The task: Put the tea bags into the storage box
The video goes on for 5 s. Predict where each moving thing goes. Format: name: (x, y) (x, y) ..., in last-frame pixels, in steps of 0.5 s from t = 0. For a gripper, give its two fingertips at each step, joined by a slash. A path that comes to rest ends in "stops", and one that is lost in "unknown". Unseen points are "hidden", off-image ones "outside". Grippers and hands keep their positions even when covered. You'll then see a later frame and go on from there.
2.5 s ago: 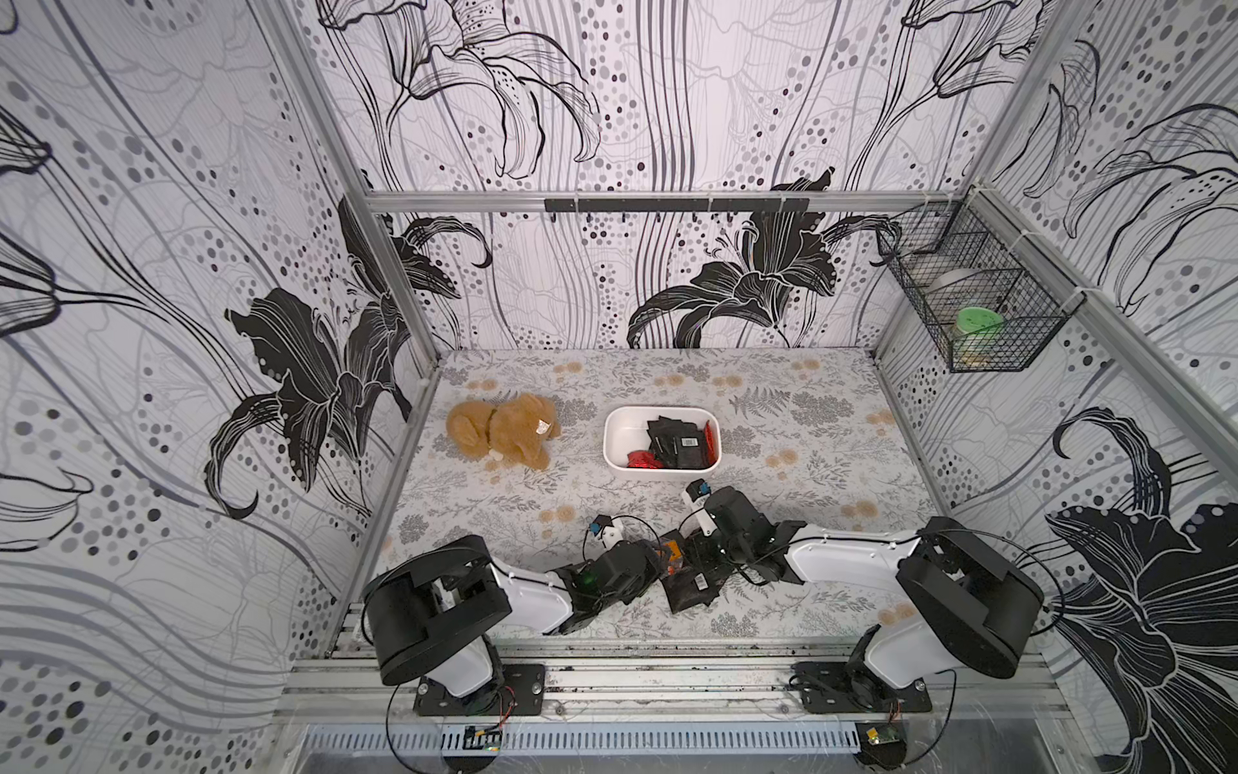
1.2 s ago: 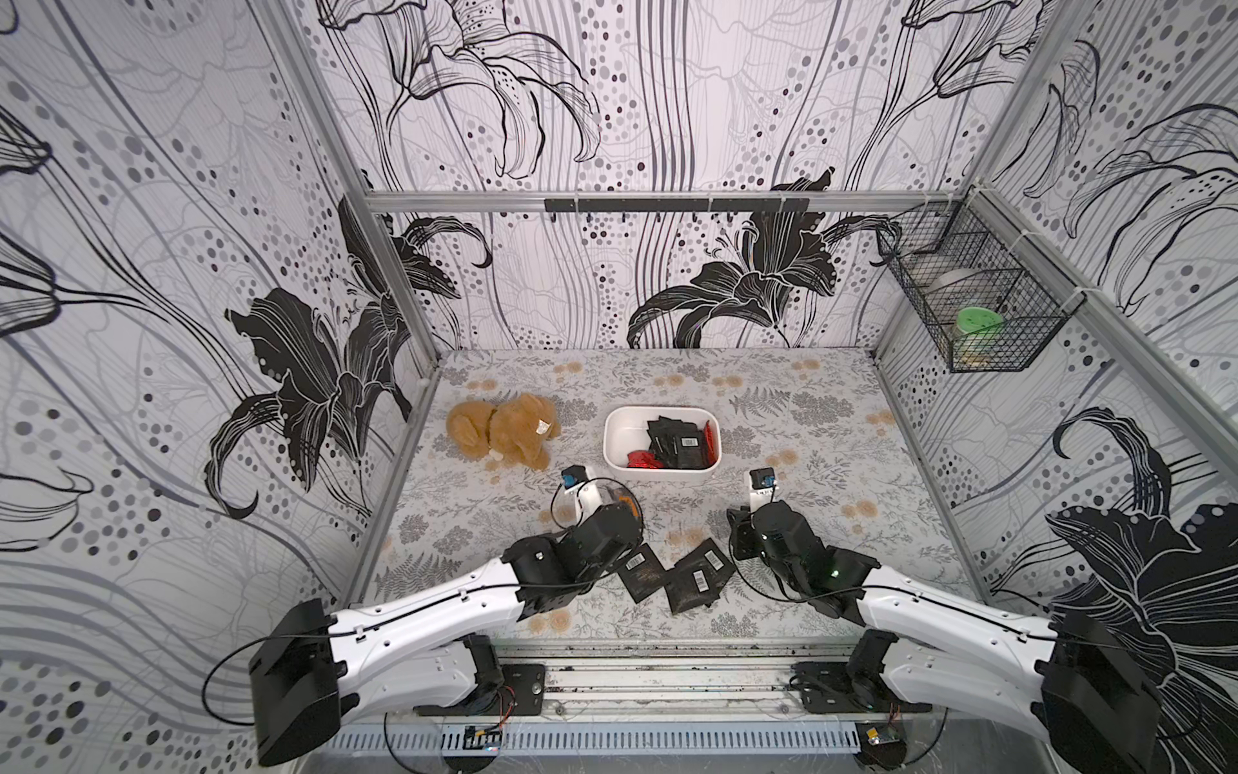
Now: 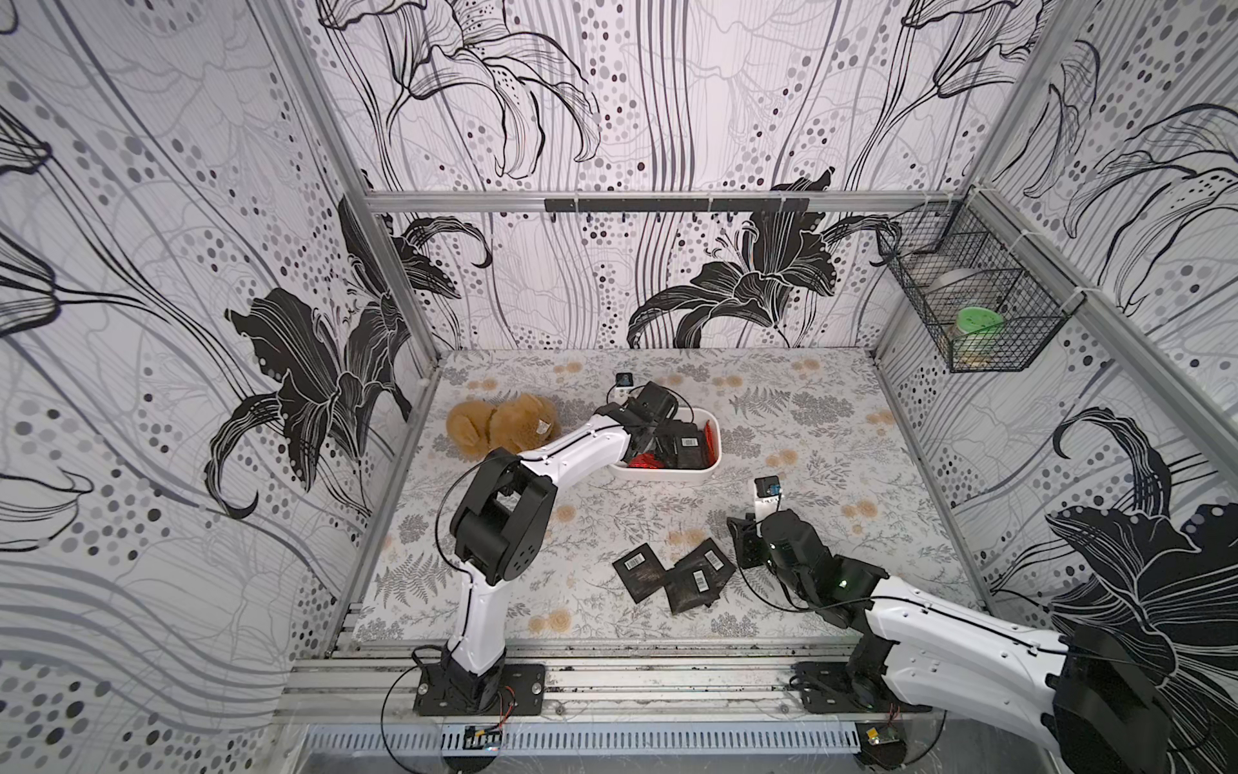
left gripper: (652, 439)/(660, 441) (648, 439)/(663, 445) (617, 466)/(629, 484) (604, 548)/(611, 565) (617, 561)/(625, 580) (628, 563)/(634, 581) (641, 561)/(646, 573) (643, 556)/(648, 561) (640, 528)/(646, 534) (658, 435)/(663, 439) (652, 432)/(658, 435)
right gripper: (733, 544)/(739, 559) (727, 544)/(733, 559) (702, 548)/(712, 567) (665, 559)/(675, 575) (654, 557)/(663, 573) (654, 557)/(663, 573) (655, 558)/(664, 573) (668, 556)/(677, 570) (718, 542)/(725, 555) (743, 536)/(749, 551) (739, 540)/(745, 555)

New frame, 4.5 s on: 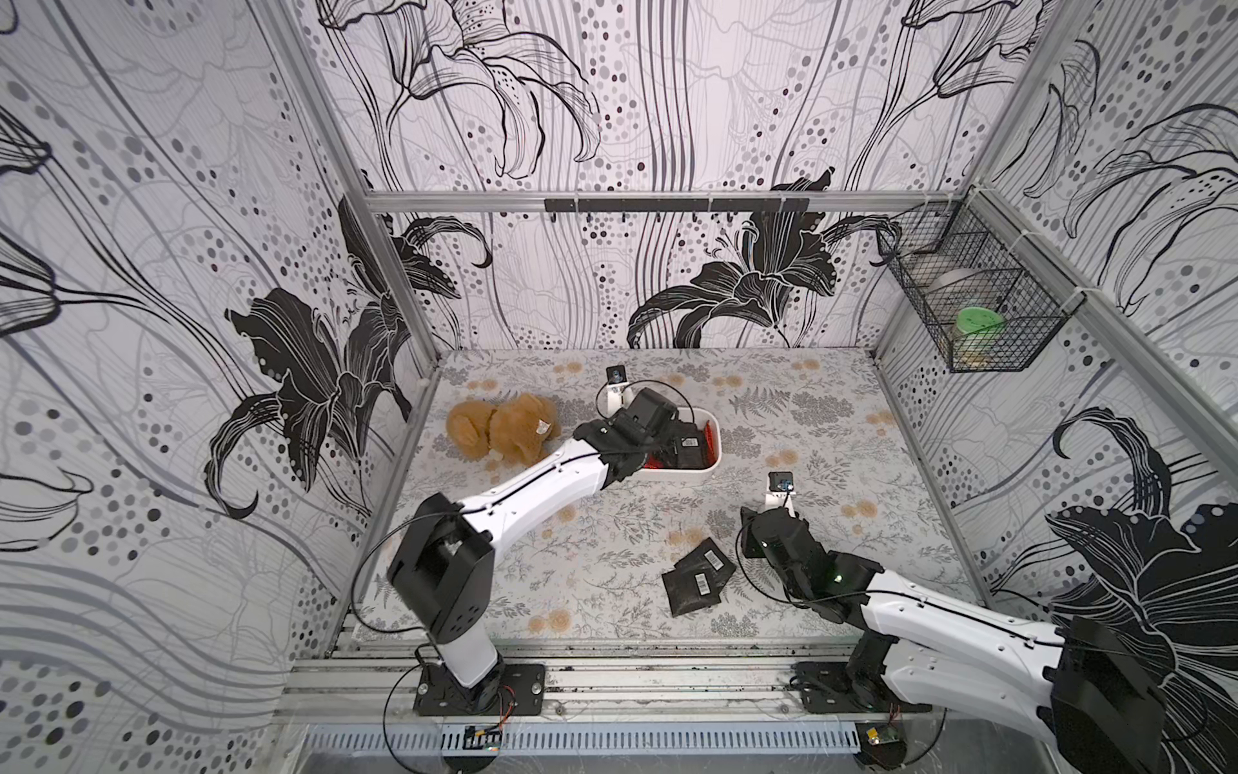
black tea bag: (691, 588) (691, 588) (691, 588) (691, 588) (691, 588) (691, 588) (691, 588) (691, 588) (689, 590) (665, 590) (662, 590)
left gripper: (658, 435)/(663, 439) (652, 432)/(658, 435) (646, 434)/(652, 437) (639, 436)/(648, 439) (631, 437)/(646, 441) (629, 437)/(646, 441) (623, 443)/(640, 447) (642, 536)/(652, 550) (648, 563)/(654, 579) (636, 579)/(642, 594) (646, 582)/(650, 598)
right gripper: (743, 536)/(749, 551) (739, 540)/(745, 555) (735, 541)/(741, 556) (731, 542)/(737, 558) (727, 544)/(733, 559) (725, 546)/(731, 561) (722, 550)/(729, 565) (712, 569)/(720, 584) (700, 588)/(708, 602) (665, 590)/(673, 604) (660, 590)/(667, 604)

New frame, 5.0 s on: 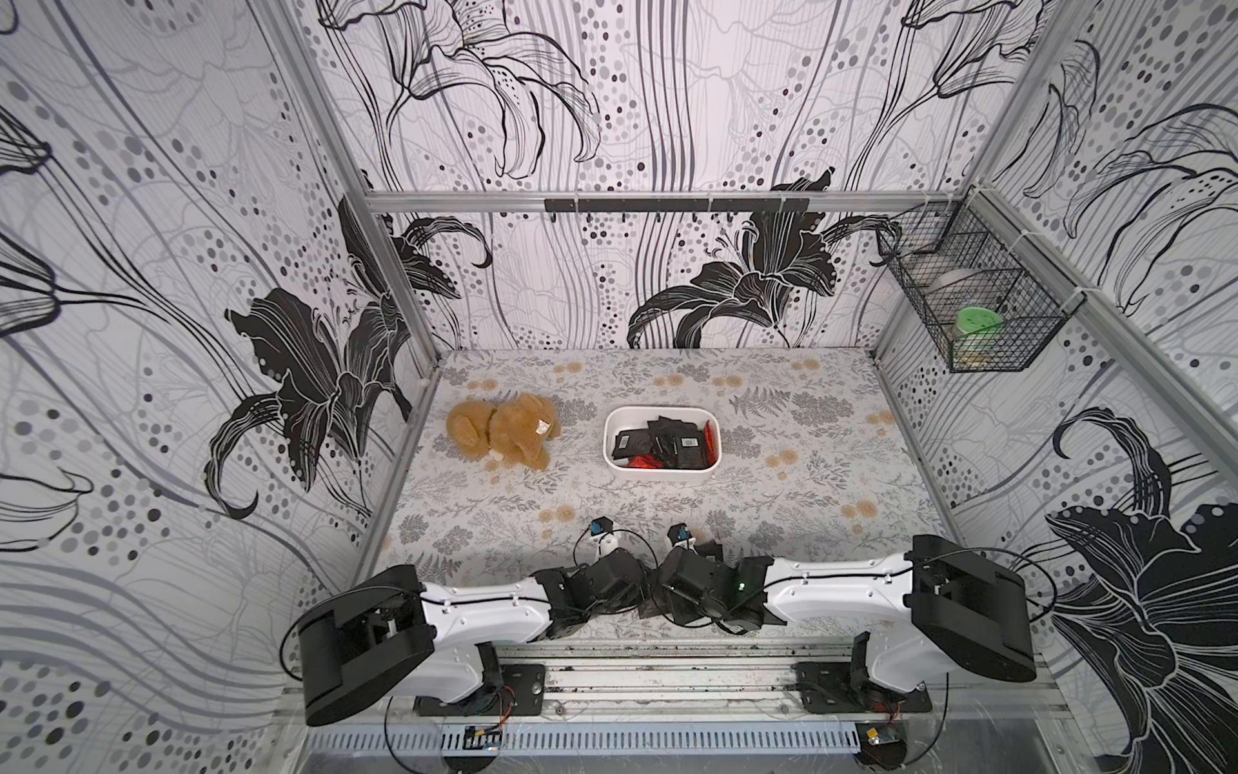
black tea bag: (662, 590) (659, 590) (658, 588) hidden hidden (636, 439) stops
left gripper: (646, 582)/(650, 598) (656, 586)/(658, 597) (656, 579)/(658, 585) (657, 527)/(662, 533) (663, 439)/(670, 442) (649, 436)/(661, 439) (645, 456)/(658, 461) (646, 490)/(658, 499) (648, 523)/(658, 538) (671, 549)/(675, 567) (669, 560)/(671, 577)
right gripper: (660, 590)/(667, 604) (658, 590)/(666, 604) (670, 586)/(677, 599) (732, 551)/(738, 566) (753, 546)/(759, 561) (749, 547)/(754, 563) (741, 550)/(747, 566) (731, 554)/(738, 570) (722, 558)/(729, 574) (706, 570)/(713, 584) (698, 571)/(705, 585)

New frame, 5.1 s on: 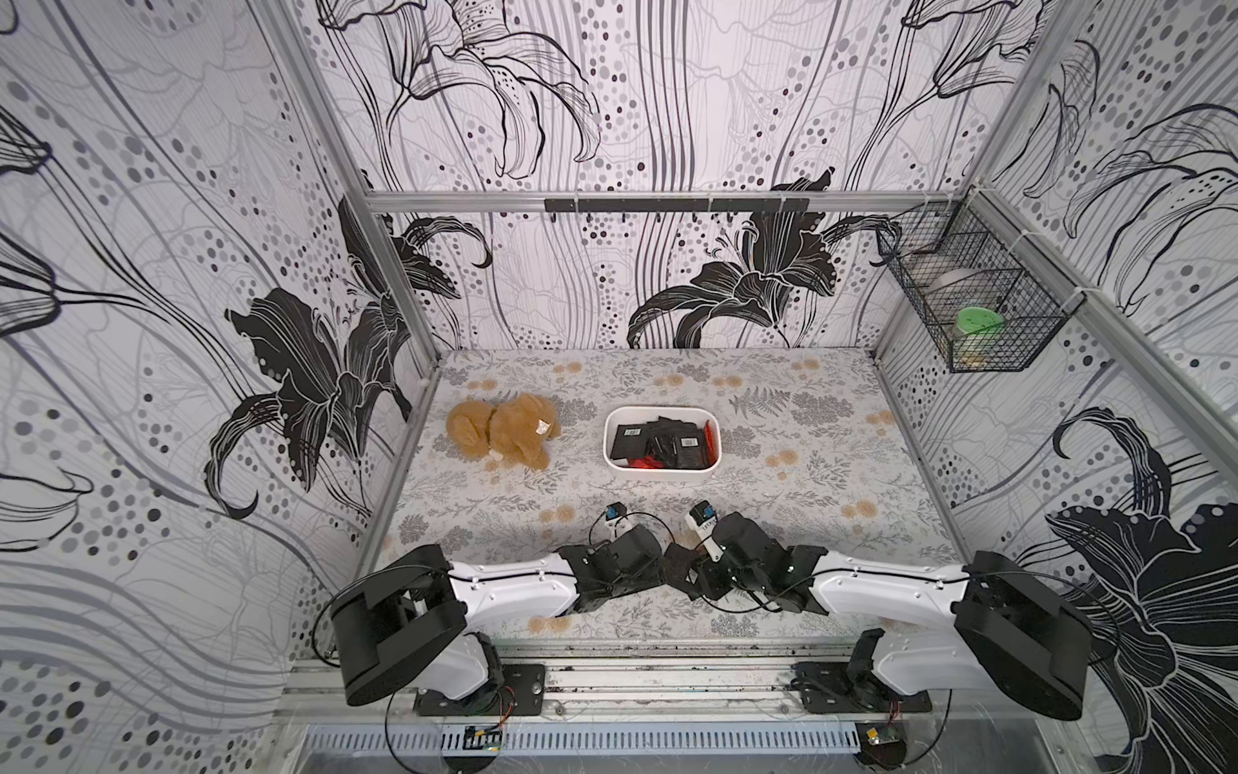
black tea bag: (685, 569) (685, 569) (679, 573) (675, 575) (673, 575) (672, 575) (671, 575) hidden hidden (656, 438) (655, 437)
left gripper: (667, 561)/(669, 579) (665, 561)/(667, 579) (673, 561)/(675, 575) (663, 569)/(665, 580) (674, 571)/(676, 580) (675, 571)/(677, 578) (660, 569)/(663, 575) (647, 523)/(652, 529) (657, 448)/(663, 453) (649, 432)/(654, 442) (630, 421)/(633, 441)
right gripper: (696, 571)/(704, 584) (702, 571)/(710, 584) (693, 569)/(700, 582) (691, 571)/(698, 584) (691, 571)/(698, 584) (691, 571)/(698, 584) (702, 569)/(710, 583) (729, 563)/(736, 579) (743, 559)/(749, 577) (738, 563)/(745, 580) (729, 568)/(736, 584)

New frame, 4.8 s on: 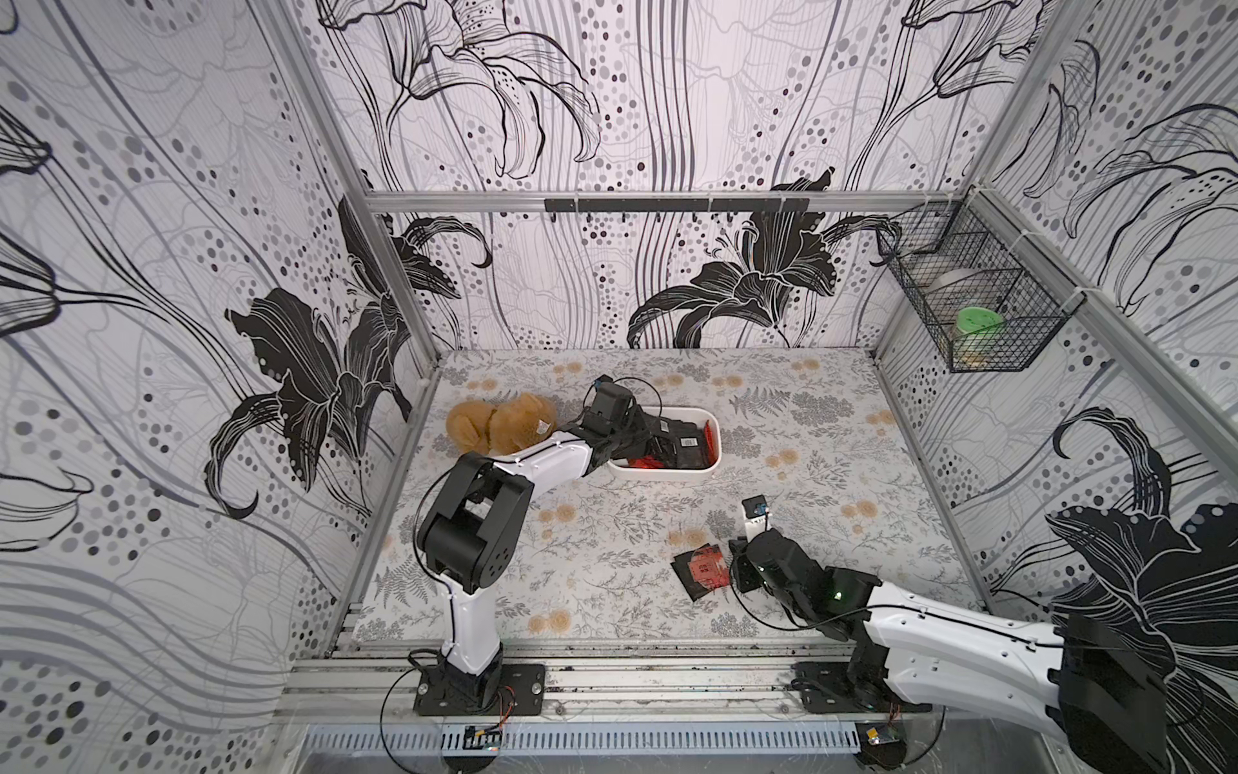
red tea bag: (710, 567) (710, 567) (710, 567) (696, 571) (683, 575) (683, 575) (683, 575) (683, 574) (683, 565) hidden hidden
black tea bag: (698, 573) (698, 573) (698, 573) (686, 579) (675, 584) stops
left gripper: (640, 428)/(646, 445) (619, 414)/(619, 435) (636, 507)/(642, 530) (644, 543)/(651, 565) (650, 557)/(655, 578) (658, 570)/(659, 586) (665, 573)/(665, 586) (670, 574)/(671, 583) (669, 564)/(672, 570) (657, 502)/(662, 508) (655, 432)/(661, 437)
right gripper: (733, 567)/(741, 584) (723, 569)/(731, 584) (710, 572)/(717, 586) (696, 573)/(704, 586) (687, 573)/(694, 586) (687, 573)/(694, 586) (687, 573)/(694, 586) (688, 573)/(695, 586) (708, 568)/(716, 582) (739, 562)/(745, 579) (749, 563)/(755, 580)

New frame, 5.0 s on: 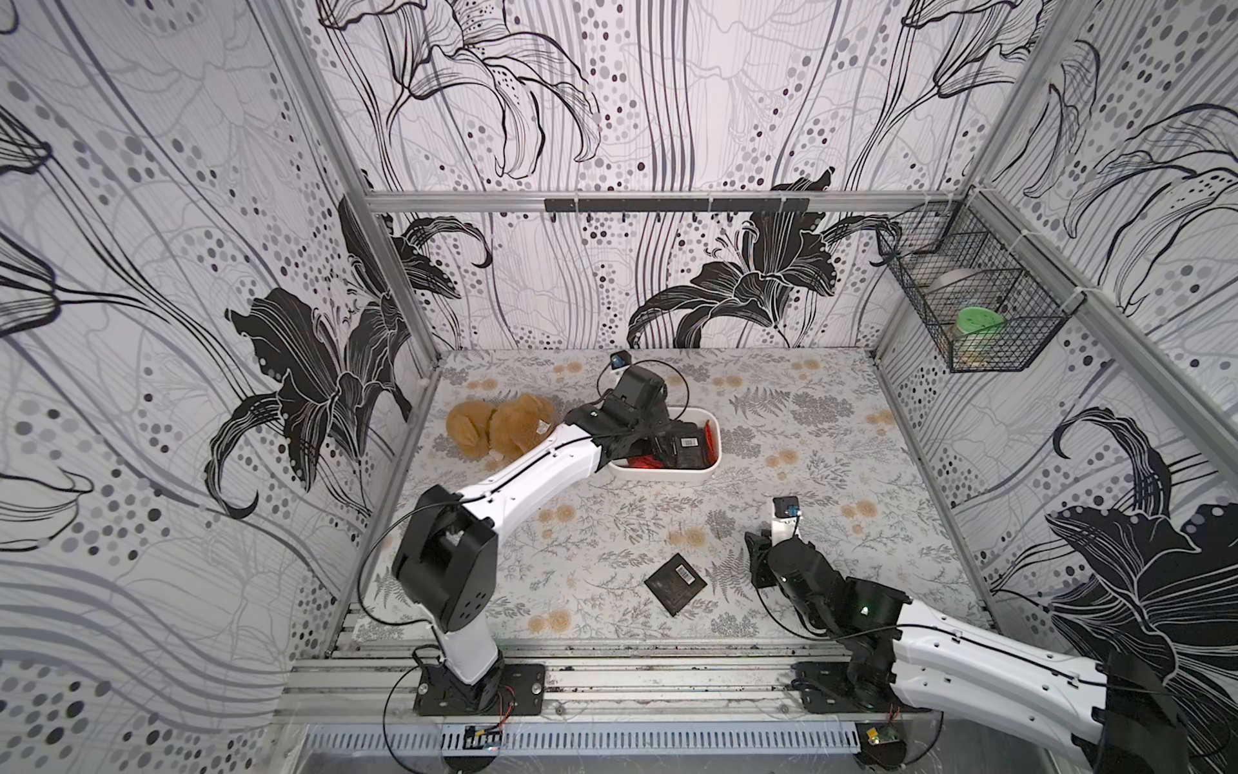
left gripper: (656, 430)/(662, 433) (681, 435)/(687, 437) (671, 441)/(683, 433) (644, 471)/(655, 471) (633, 523)/(640, 541) (644, 577)/(642, 598) (654, 586)/(650, 606) (662, 589)/(660, 608) (668, 586)/(670, 603) (675, 582)/(679, 591) (675, 579)/(679, 584)
right gripper: (749, 563)/(754, 580) (749, 563)/(754, 580) (745, 565)/(752, 582) (733, 569)/(741, 586) (714, 576)/(722, 592) (696, 579)/(704, 592) stops

